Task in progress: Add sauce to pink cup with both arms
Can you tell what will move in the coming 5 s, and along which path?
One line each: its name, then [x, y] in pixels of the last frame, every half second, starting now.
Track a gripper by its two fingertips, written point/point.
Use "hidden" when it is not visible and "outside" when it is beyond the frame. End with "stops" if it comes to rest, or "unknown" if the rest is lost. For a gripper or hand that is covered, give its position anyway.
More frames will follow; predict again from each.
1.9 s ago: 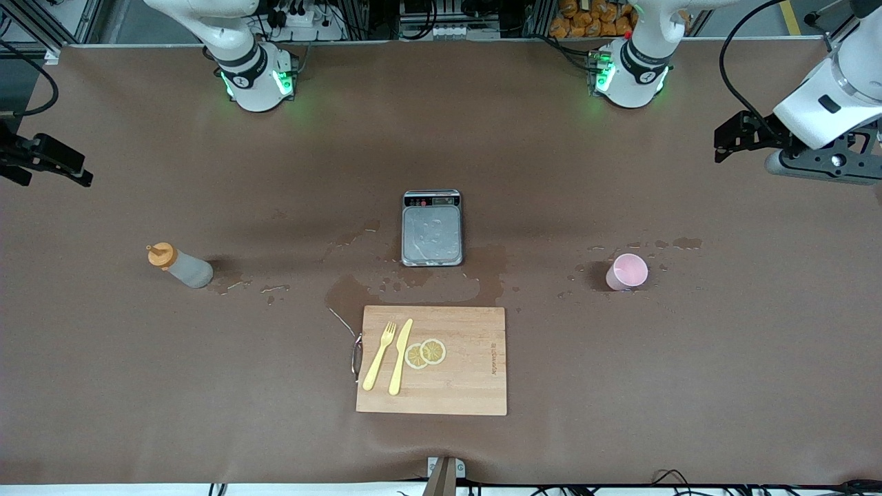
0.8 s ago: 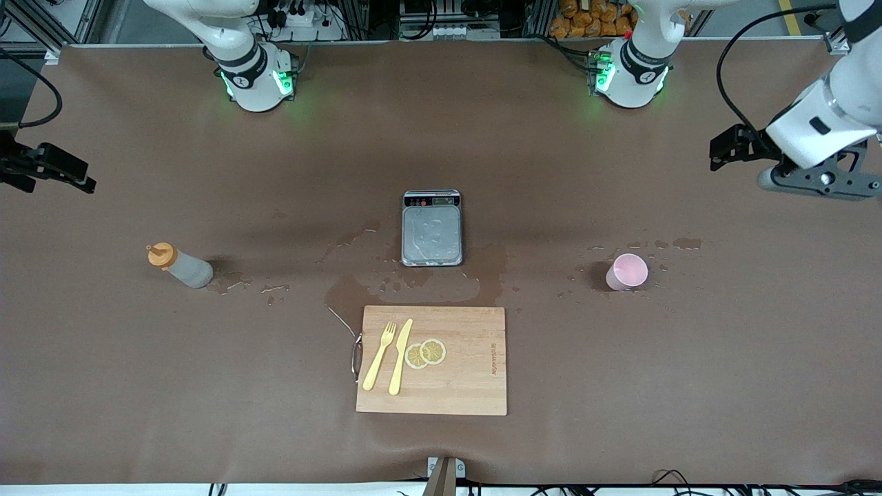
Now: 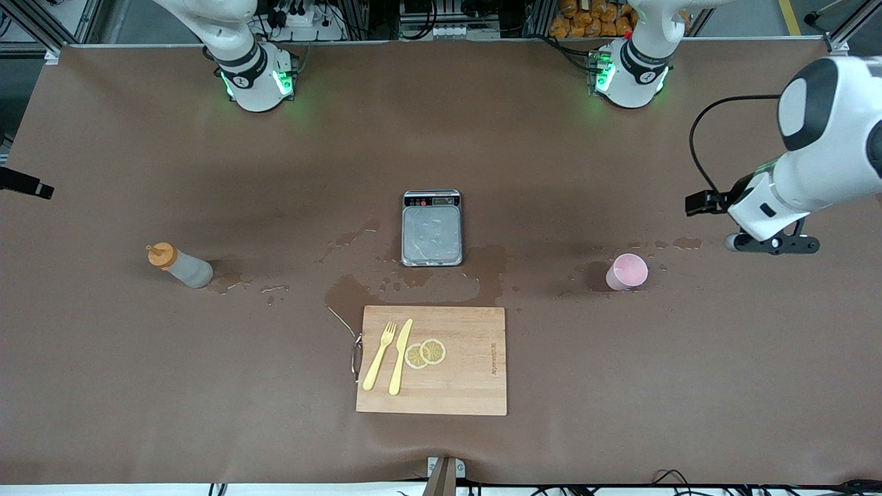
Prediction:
pink cup: [627, 271] [627, 271] [627, 271] [627, 271] [627, 271] [628, 272] [613, 268] [563, 252] [513, 236] [472, 225] [454, 226]
robot's left gripper: [690, 212]/[737, 213] [672, 233]/[714, 233] [650, 263]/[686, 260] [637, 272]/[672, 266] [627, 271]/[659, 266] [635, 270]/[642, 268] [644, 272]/[645, 271] [605, 250]/[607, 249] [533, 232]/[535, 231] [477, 208]/[478, 207] [453, 200]/[454, 199]
robot's right gripper: [3, 182]/[50, 193] [23, 177]/[55, 194] [38, 181]/[58, 203] [64, 183]/[67, 210] [106, 195]/[103, 228] [123, 210]/[120, 244] [134, 242]/[128, 276] [152, 253]/[145, 287] [173, 258]/[168, 292] [186, 256]/[183, 290] [192, 254]/[191, 284]

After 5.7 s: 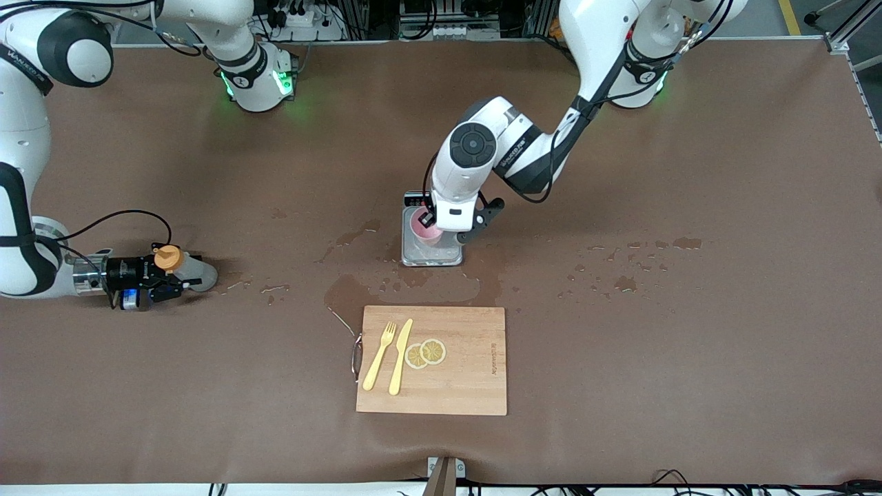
sauce bottle with orange cap: [187, 269] [191, 275] [195, 282] [209, 292] [221, 296] [249, 289] [287, 275] [331, 258] [347, 246] [350, 231] [352, 226]
robot's left gripper: [437, 216]/[437, 215] [434, 228]/[435, 227] [425, 235]/[436, 224] [414, 228]/[444, 205] [448, 221]/[486, 203] [538, 243]/[580, 231] [592, 234]/[638, 231] [618, 196]/[667, 198] [670, 185]/[723, 189] [682, 177]/[736, 183] [707, 171]/[764, 177]
robot's right gripper: [201, 259]/[201, 279] [203, 264]/[204, 284] [207, 271]/[208, 293] [220, 281]/[221, 303] [229, 285]/[231, 308] [254, 280]/[256, 304] [283, 265]/[284, 288] [318, 245]/[317, 267] [331, 235]/[330, 257] [330, 217]/[329, 237] [323, 209]/[322, 229]

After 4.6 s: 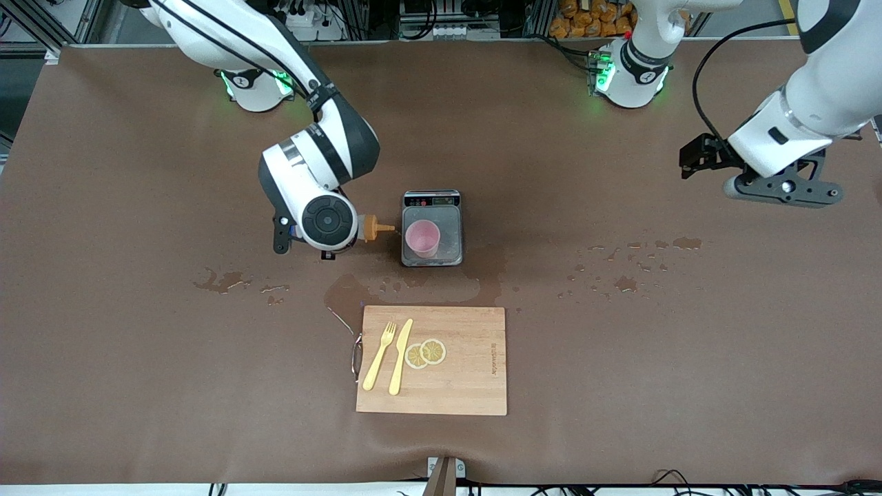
sauce bottle with orange cap: [350, 229] [353, 226] [348, 229] [342, 233] [322, 240] [259, 248] [180, 243] [178, 248] [175, 254] [184, 258] [187, 260]
robot's left gripper: [686, 175]/[740, 181] [707, 171]/[764, 177] [706, 172]/[763, 175] [706, 173]/[763, 175] [707, 176]/[764, 175] [717, 184]/[773, 181] [716, 187]/[771, 184] [706, 186]/[761, 183] [703, 184]/[760, 184] stops
robot's right gripper: [330, 214]/[328, 234] [323, 212]/[321, 231] [327, 218]/[325, 235] [320, 222]/[319, 239] [308, 228]/[311, 245] [256, 239]/[262, 257] [180, 233]/[187, 250] [165, 234]/[168, 249] [186, 244]/[188, 259] [198, 250]/[200, 265] [196, 246]/[198, 274]

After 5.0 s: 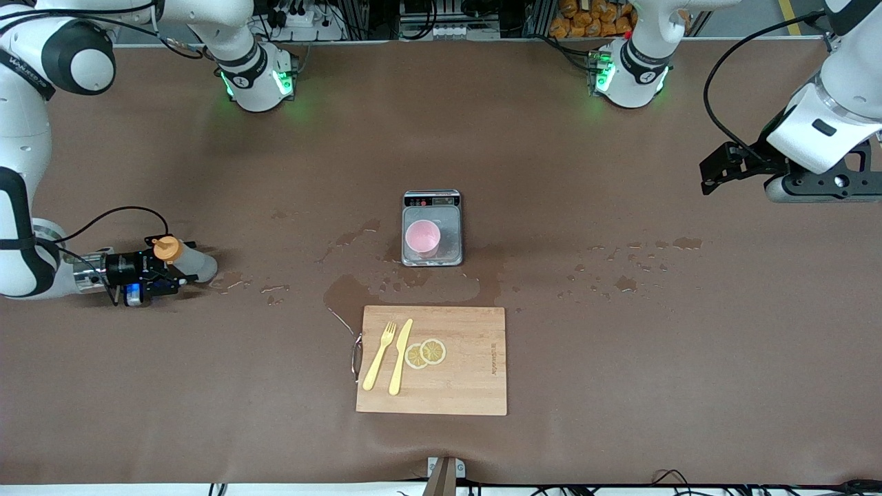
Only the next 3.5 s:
robot's right gripper: [195, 245]/[197, 274] [164, 243]/[169, 277] [122, 236]/[138, 270] [131, 219]/[164, 248] [121, 221]/[162, 235] [90, 198]/[140, 207] [79, 216]/[133, 220] [74, 214]/[129, 218]

